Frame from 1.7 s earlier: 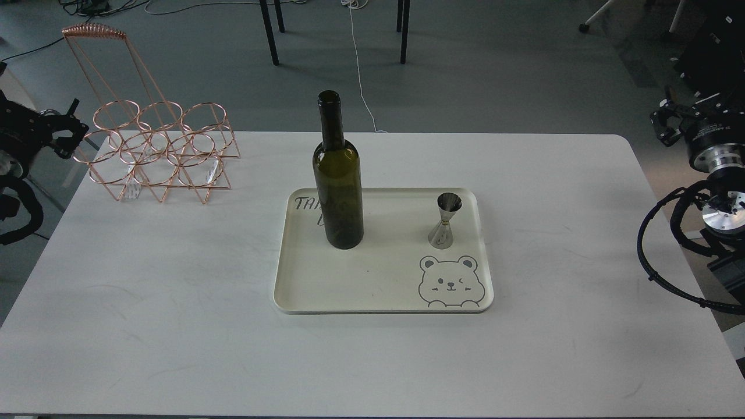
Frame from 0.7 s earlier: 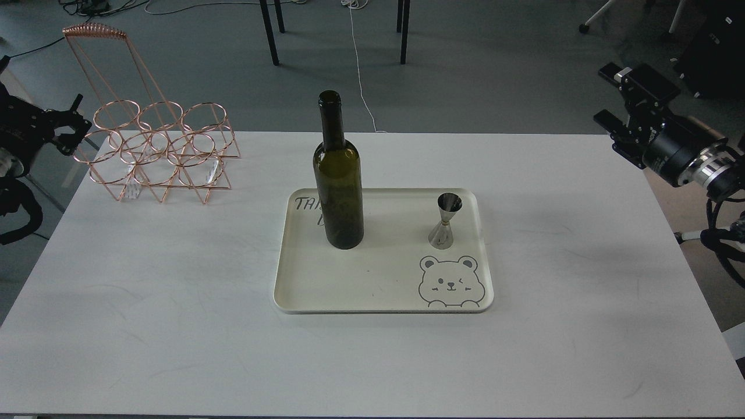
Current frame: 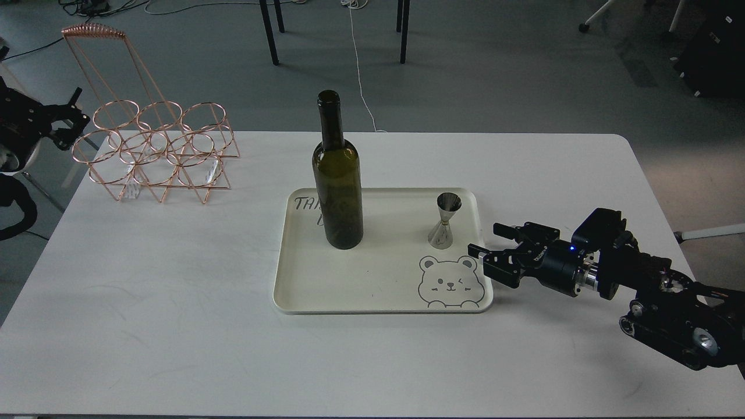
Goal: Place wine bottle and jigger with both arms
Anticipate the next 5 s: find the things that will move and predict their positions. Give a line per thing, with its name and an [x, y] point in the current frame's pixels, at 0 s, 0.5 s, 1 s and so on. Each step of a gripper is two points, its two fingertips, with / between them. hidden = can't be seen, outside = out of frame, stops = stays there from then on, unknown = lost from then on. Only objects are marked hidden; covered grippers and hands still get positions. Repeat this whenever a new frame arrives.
steel jigger: [445, 220] [444, 215] [444, 211] [468, 192] [547, 189] [580, 216] [585, 228] stops
robot's left gripper: [9, 54]/[75, 89] [1, 53]/[69, 88] [1, 52]/[68, 88] outside/[63, 83] outside/[49, 80] outside/[56, 77] outside/[56, 67] outside/[50, 65] outside/[45, 65] [19, 6]/[76, 65] [185, 57]/[175, 98]
robot's right gripper: [475, 248]/[496, 232] [432, 225]/[449, 211] [436, 225]/[440, 222] [454, 183]/[456, 181] [550, 180]/[554, 178] [575, 215]/[581, 213] [571, 227]/[583, 222] [571, 237]/[602, 224] [633, 253]/[671, 239] [684, 89]/[718, 100] outside/[684, 36]

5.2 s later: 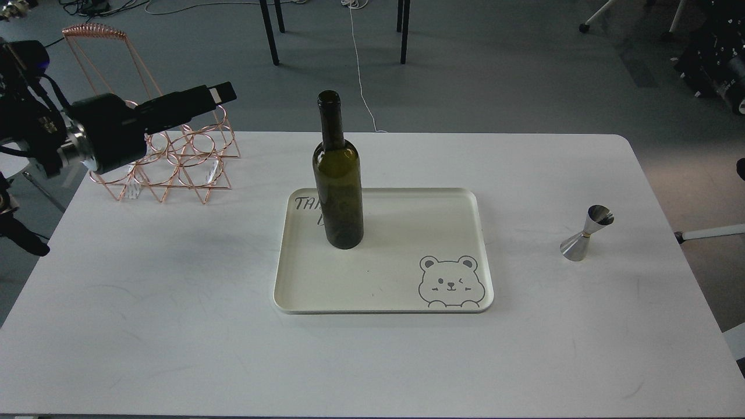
dark green wine bottle: [338, 179] [338, 179] [338, 179] [338, 179] [324, 141] [206, 97] [155, 65] [158, 74] [161, 81] [170, 98] [177, 123]
robot's left gripper: [238, 89]/[205, 97] [314, 138]/[275, 107] [348, 133]/[311, 104] [351, 119]/[336, 108] [334, 77]/[326, 72] outside outside outside outside [165, 24]/[146, 20] [177, 41]/[139, 34]
robot's right gripper: outside/[698, 28] outside/[725, 28] outside/[727, 28] outside/[720, 28] stops

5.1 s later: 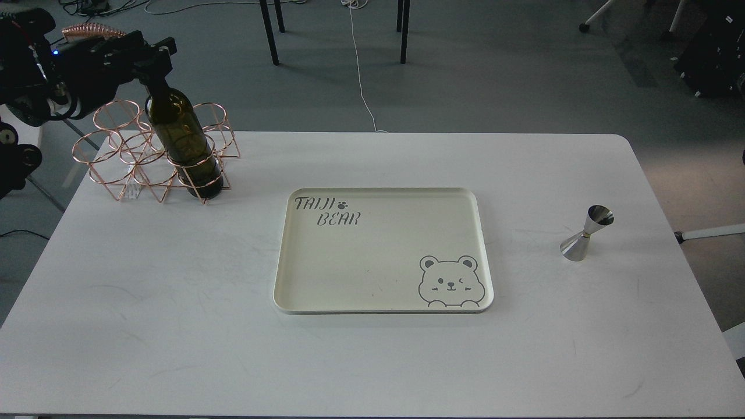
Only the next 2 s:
robot's left gripper: [178, 41]/[133, 33] outside outside/[2, 8] outside/[11, 57] unknown
robot's right gripper: outside/[719, 26] outside/[714, 44] outside/[716, 75] outside/[727, 88] unknown

